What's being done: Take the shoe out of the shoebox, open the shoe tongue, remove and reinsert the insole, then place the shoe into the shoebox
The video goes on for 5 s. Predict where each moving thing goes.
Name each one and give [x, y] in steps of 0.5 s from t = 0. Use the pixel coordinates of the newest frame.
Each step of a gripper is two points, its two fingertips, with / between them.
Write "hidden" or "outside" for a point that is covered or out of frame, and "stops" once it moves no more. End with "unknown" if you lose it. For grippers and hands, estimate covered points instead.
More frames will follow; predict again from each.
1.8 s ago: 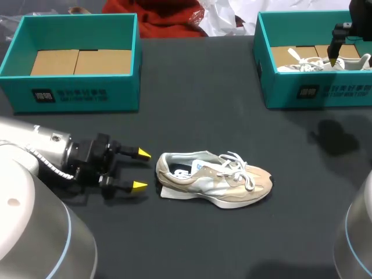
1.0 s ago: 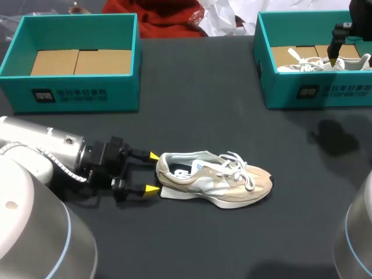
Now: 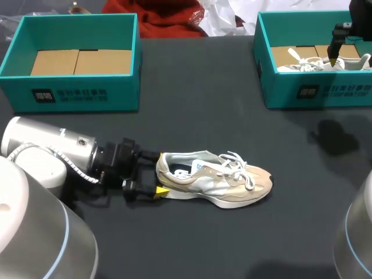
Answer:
robot's left gripper: [170, 166]/[168, 192] [175, 167]/[173, 192] [180, 166]/[177, 191] stops
robot's right gripper: [332, 66]/[367, 66] [332, 66]/[367, 66] [332, 66]/[367, 66] [332, 66]/[367, 66] [332, 66]/[367, 66] [331, 68]/[366, 68] [297, 80]/[334, 81] [249, 104]/[287, 104] [213, 122]/[251, 122] [210, 125]/[247, 123] [198, 146]/[233, 142]

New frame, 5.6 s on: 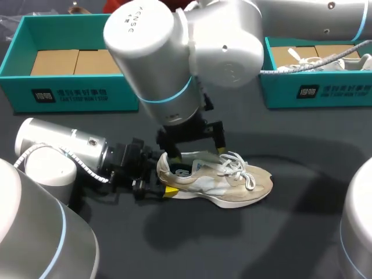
robot's right gripper: [182, 160]/[216, 152] [180, 170]/[211, 160] [187, 172]/[215, 161] [191, 173]/[219, 162] [209, 168]/[224, 163] [209, 167]/[224, 163] [198, 169]/[220, 161] [207, 169]/[229, 161] [210, 167]/[229, 161] [213, 172]/[232, 167] [222, 171]/[227, 170]

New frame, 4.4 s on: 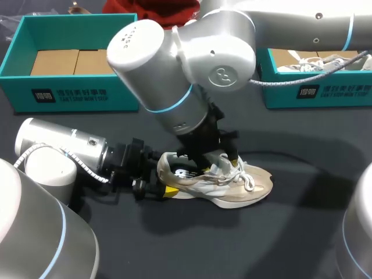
robot's right gripper: [213, 172]/[232, 166] [220, 171]/[230, 170] [228, 168]/[229, 168] [239, 171]/[241, 171] [251, 169]/[253, 169] [256, 174]/[257, 174] [261, 179]/[271, 180] [261, 180]/[275, 181] [270, 165]/[284, 166] [260, 142]/[275, 140] [232, 139]/[232, 139]

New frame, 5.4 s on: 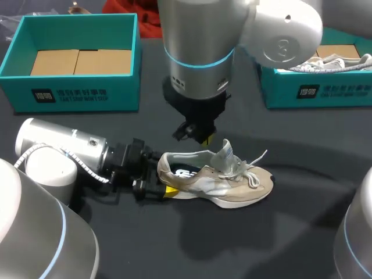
robot's right gripper: [202, 145]/[202, 144] [189, 157]/[190, 157] [178, 160]/[178, 159] [178, 168]/[178, 168] [181, 169]/[181, 169] [185, 175]/[186, 175] [199, 177]/[199, 176] [209, 180]/[210, 177] [209, 184]/[213, 172] [208, 188]/[211, 177] [209, 186]/[210, 184]

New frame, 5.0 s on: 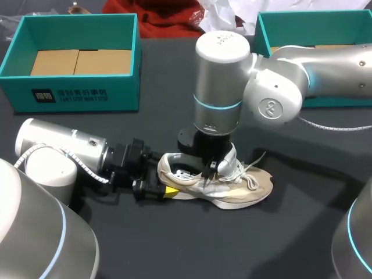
black insole with white logo: [214, 183] [215, 181] [216, 179] [217, 177] [209, 176] [196, 171] [187, 169] [186, 166] stops
robot's right gripper: [209, 186]/[210, 184] [211, 186]/[211, 185] [214, 183]/[214, 181] [217, 177]/[217, 175] [210, 172]/[209, 170] [197, 168]/[197, 166] [187, 165]/[187, 164] [187, 167]/[185, 154] [187, 162]/[187, 150] [182, 166]/[183, 153] [179, 168]/[180, 158]

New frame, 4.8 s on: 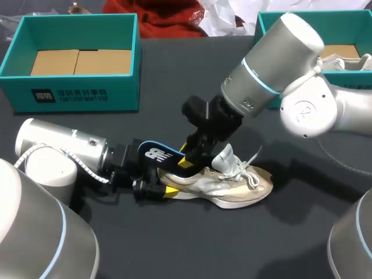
black insole with white logo: [185, 166] [185, 165] [184, 164] [182, 159] [178, 147] [174, 135] [179, 124] [185, 114] [196, 101] [217, 89] [235, 96]
robot's right gripper: [181, 167]/[182, 157] [177, 167]/[178, 158] [175, 168]/[177, 162] [167, 162]/[167, 160] [169, 162]/[169, 160] [160, 132]/[160, 131] [166, 126]/[165, 124] [167, 100]/[167, 98] [183, 99]/[183, 97] [213, 85]/[213, 83] [234, 86]/[234, 84]

